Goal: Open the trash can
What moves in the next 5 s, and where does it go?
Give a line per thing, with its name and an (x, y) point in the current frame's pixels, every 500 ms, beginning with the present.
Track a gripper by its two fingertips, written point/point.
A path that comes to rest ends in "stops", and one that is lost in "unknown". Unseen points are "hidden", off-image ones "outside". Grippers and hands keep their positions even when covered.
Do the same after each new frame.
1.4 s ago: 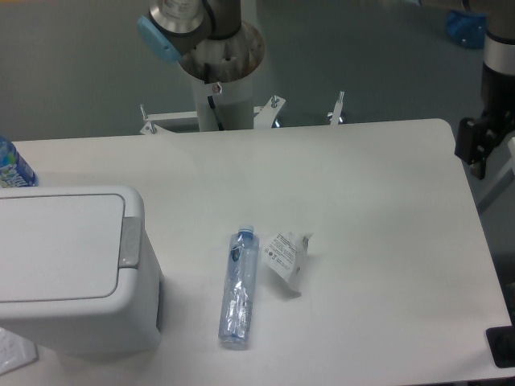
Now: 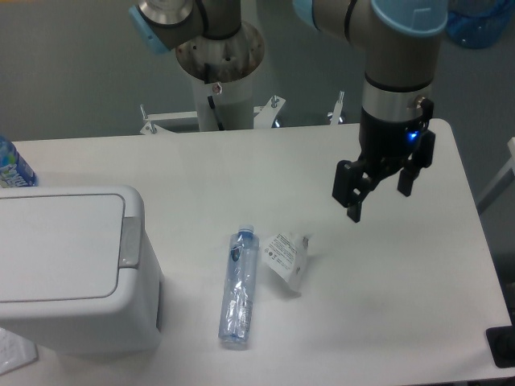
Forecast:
gripper: (403, 192)/(356, 216) (386, 202)/(341, 225) (348, 215)/(303, 238) (322, 221)/(273, 243) (307, 223)/(256, 243) (252, 227)/(194, 242) (195, 230)/(133, 239) (191, 229)/(129, 237) (197, 230)/(136, 240) (204, 231)/(144, 241) (232, 203)/(168, 215)

